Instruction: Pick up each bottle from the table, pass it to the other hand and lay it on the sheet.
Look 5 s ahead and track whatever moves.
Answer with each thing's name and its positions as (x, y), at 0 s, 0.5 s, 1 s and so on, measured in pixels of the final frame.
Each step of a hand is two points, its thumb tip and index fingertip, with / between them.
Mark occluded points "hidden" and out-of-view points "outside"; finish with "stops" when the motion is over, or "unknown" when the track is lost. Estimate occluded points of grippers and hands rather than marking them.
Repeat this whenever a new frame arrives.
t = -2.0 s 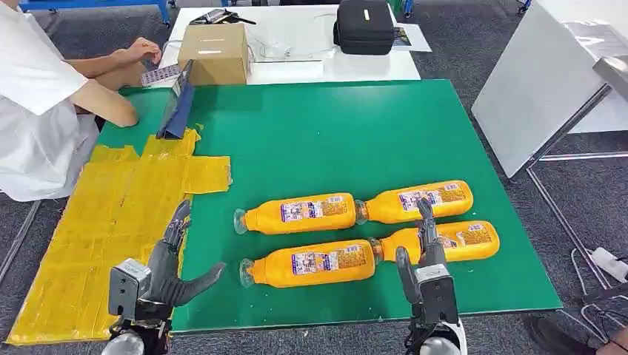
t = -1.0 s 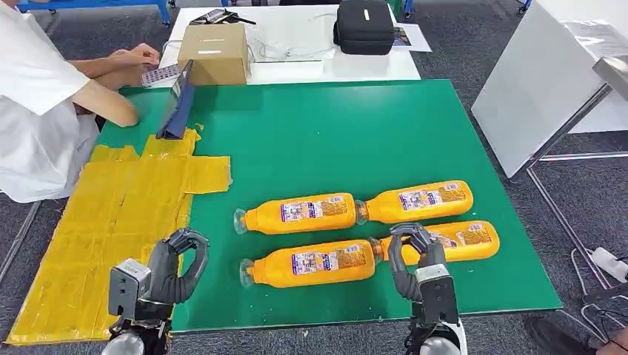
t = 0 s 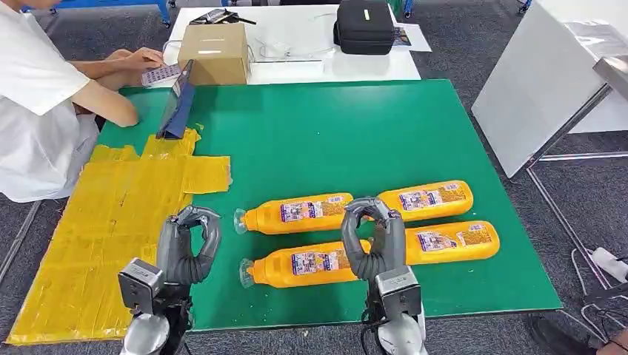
orange detergent bottle: (297, 214) (297, 214) (297, 214) (297, 214) (297, 214) (298, 214) (299, 208) (302, 180) (327, 166) (303, 176) (267, 200)
left robot hand: (214, 221)/(215, 216) (233, 235)/(188, 174) (241, 225)/(198, 157) (244, 220)/(204, 153) (247, 216)/(210, 150) (250, 217)/(210, 148) (251, 220)/(207, 148) (247, 217)/(201, 148) (243, 216)/(198, 150) (241, 218)/(196, 148) (238, 224)/(195, 148)
right robot hand: (351, 212)/(350, 206) (323, 215)/(353, 150) (310, 224)/(306, 166) (311, 230)/(302, 182) (317, 233)/(307, 192) (327, 231)/(320, 192) (331, 227)/(326, 189) (331, 215)/(339, 168) (338, 208)/(365, 161) (313, 225)/(339, 170) (289, 242)/(305, 184)

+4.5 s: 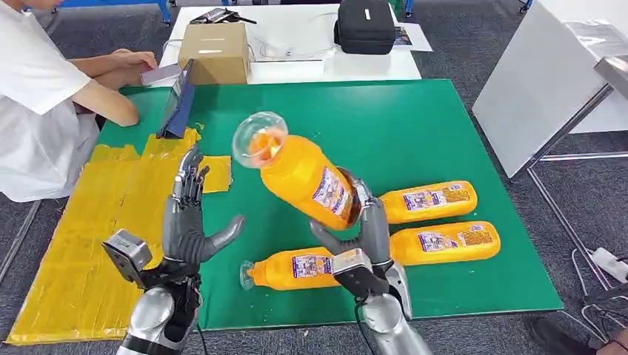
orange detergent bottle: (303, 176) (267, 200) (257, 196) (277, 186) (296, 175) (298, 179) (274, 204) (254, 222) (244, 210) (233, 198) (160, 181)
left robot hand: (241, 218)/(196, 148) (238, 224)/(195, 148) (252, 233)/(201, 160) (261, 240)/(219, 162) (270, 247)/(236, 164) (276, 250)/(250, 165) (276, 246)/(258, 165) (276, 242)/(268, 171) (267, 226)/(241, 169) (258, 209)/(214, 167) (195, 186)/(172, 143)
right robot hand: (313, 225)/(339, 170) (289, 242)/(305, 184) (275, 245)/(291, 184) (292, 235)/(312, 177) (309, 225)/(332, 169) (308, 227)/(332, 174) (282, 248)/(301, 196) (261, 265)/(278, 213) (266, 265)/(289, 202) (271, 266)/(299, 191) (299, 248)/(348, 172)
person's left hand: (143, 65)/(155, 68) (143, 65)/(155, 68) (146, 62)/(159, 64) (147, 62)/(160, 63) (148, 62)/(162, 62) (148, 62)/(163, 62) (148, 62)/(162, 62) (148, 62)/(163, 62) (149, 62)/(166, 60) stops

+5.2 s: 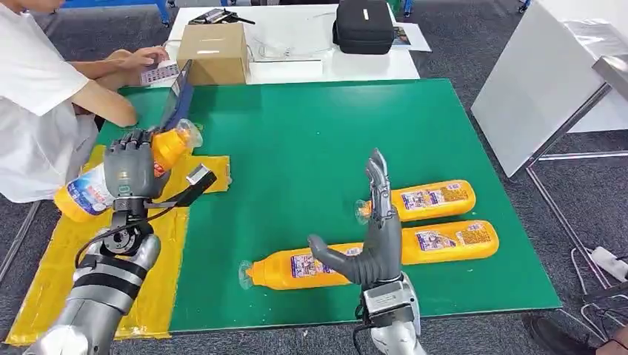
orange detergent bottle: (125, 174) (158, 214) (169, 215) (170, 214) (172, 215) (172, 215) (172, 215) (172, 215) (172, 215) (171, 217) (157, 199)
orange detergent bottle: (310, 268) (310, 268) (310, 268) (310, 268) (310, 268) (310, 268) (311, 266) (313, 261) (316, 248) (321, 232) (339, 184)
left robot hand: (165, 177)/(153, 130) (187, 221)/(191, 184) (196, 231)/(196, 188) (205, 233)/(195, 184) (220, 235)/(197, 181) (221, 223)/(180, 171) (226, 220)/(181, 169) (231, 218)/(185, 168) (234, 217)/(186, 168) (242, 222)/(199, 169) (272, 250)/(248, 184)
right robot hand: (312, 239)/(371, 163) (319, 238)/(373, 162) (306, 242)/(344, 165) (297, 255)/(313, 181) (290, 271)/(285, 203) (305, 282)/(292, 225) (317, 282)/(301, 232) (328, 278)/(310, 234) (332, 269)/(315, 229) (333, 257)/(326, 215) (337, 220)/(363, 174)
person's right hand: (139, 72)/(153, 62) (140, 73)/(155, 67) (140, 74)/(155, 69) (140, 74)/(155, 69) (140, 75)/(155, 71) (138, 75)/(149, 71) (138, 75)/(149, 70) (138, 75)/(150, 69) (139, 91)/(151, 85) (145, 165)/(163, 165) (140, 187)/(153, 216)

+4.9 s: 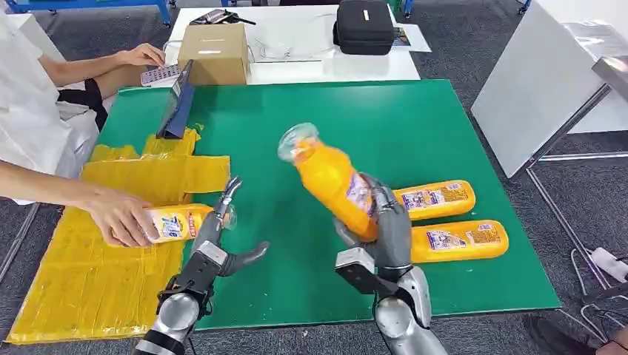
orange detergent bottle: (169, 224) (108, 100) (113, 83) (116, 76) stops
orange detergent bottle: (336, 185) (352, 177) (312, 194) (274, 210) (250, 221) (241, 224) (235, 208) (229, 188) (189, 166) (171, 185) (173, 196)
left robot hand: (267, 245)/(239, 180) (290, 268)/(283, 196) (289, 267)/(276, 196) (286, 261)/(273, 187) (281, 257)/(273, 181) (275, 255)/(274, 196) (265, 234)/(243, 189) (253, 209)/(204, 175) (199, 186)/(195, 143) (184, 203)/(186, 168) (185, 211)/(188, 177)
right robot hand: (336, 222)/(360, 176) (343, 216)/(375, 168) (312, 230)/(336, 182) (285, 246)/(300, 195) (275, 260)/(275, 202) (270, 264)/(268, 205) (271, 261)/(287, 197) (275, 256)/(313, 186) (318, 231)/(394, 169) (330, 228)/(409, 168) (333, 228)/(415, 167)
person's right hand: (153, 207)/(158, 238) (88, 109)/(132, 125) (101, 98)/(138, 101) (68, 83)/(98, 83) (72, 55)/(89, 55) (80, 57)/(95, 55) stops

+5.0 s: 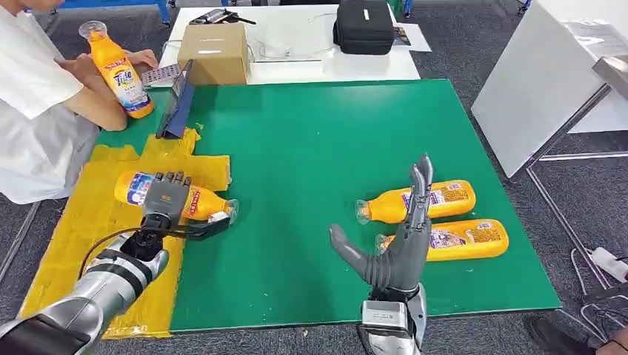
orange detergent bottle: (173, 196) (177, 195) (179, 195) (179, 195) (179, 195) (179, 195) (179, 195) (179, 195) (138, 161) (123, 120) (126, 75)
orange detergent bottle: (419, 202) (419, 202) (419, 202) (419, 202) (419, 202) (419, 202) (419, 202) (419, 202) (419, 202) (413, 205) (404, 209)
orange detergent bottle: (444, 241) (444, 241) (444, 241) (444, 241) (444, 241) (444, 241) (444, 241) (444, 241) (444, 241) (447, 247) (450, 255)
left robot hand: (185, 211)/(188, 177) (190, 209)/(192, 171) (209, 212)/(217, 159) (212, 217)/(185, 158) (216, 222)/(181, 160) (228, 219)/(193, 156) (237, 214)/(203, 150) (239, 207)/(205, 143) (242, 208)/(209, 142) (244, 207)/(211, 140) (246, 206)/(214, 137)
right robot hand: (333, 228)/(415, 167) (338, 226)/(421, 167) (342, 228)/(425, 171) (361, 236)/(399, 175) (402, 237)/(405, 177) (425, 216)/(426, 156) (447, 188)/(442, 138) (459, 200)/(447, 158) (459, 206)/(448, 167) (450, 213)/(438, 174) (435, 223)/(420, 181)
person's right hand: (81, 60)/(97, 59) (82, 60)/(98, 59) (81, 60)/(97, 59) (81, 60)/(97, 59) (81, 60)/(97, 59) (81, 60)/(97, 59) (82, 61)/(98, 60) (101, 153)/(129, 148) (102, 140)/(135, 161) (108, 118)/(149, 144) (118, 90)/(167, 106)

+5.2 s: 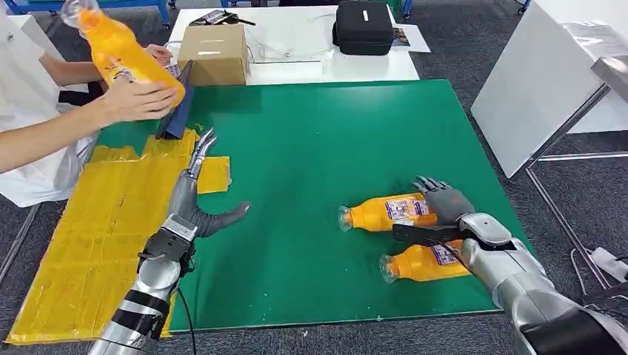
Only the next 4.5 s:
orange detergent bottle: (120, 74) (120, 74) (120, 74) (121, 72) (158, 77) (220, 86) stops
orange detergent bottle: (128, 57) (216, 55) (225, 68) stops
orange detergent bottle: (400, 211) (401, 211) (405, 200) (386, 177) (384, 167) (405, 169) (277, 204) (252, 211) (228, 217) (205, 226)
left robot hand: (247, 205)/(215, 136) (249, 206)/(217, 138) (250, 209)/(219, 142) (254, 223)/(226, 155) (252, 241)/(231, 166) (247, 255)/(233, 172) (272, 265)/(246, 184) (263, 259)/(249, 188) (254, 253)/(251, 191) (242, 253)/(232, 201)
right robot hand: (430, 227)/(413, 183) (430, 226)/(416, 189) (428, 220)/(424, 181) (407, 203)/(414, 154) (388, 198)/(414, 156) (377, 204)/(428, 181) (269, 250)/(302, 208) (256, 258)/(279, 207) (244, 266)/(256, 207) (233, 274)/(228, 205)
person's left hand: (155, 62)/(169, 61) (155, 65)/(168, 64) (154, 65)/(168, 65) (153, 63)/(167, 61) (152, 62)/(166, 61) (151, 62)/(165, 62) (151, 61)/(165, 61) (149, 61)/(162, 61) (147, 61)/(159, 62) (143, 64)/(155, 66)
person's right hand: (122, 78)/(175, 91) (206, 67)/(240, 74) (202, 70)/(228, 76) (140, 56)/(159, 55) (137, 48)/(159, 49) (198, 47)/(225, 60) (128, 44)/(138, 26) (132, 56)/(142, 43) (136, 69)/(147, 60) (132, 76)/(142, 71)

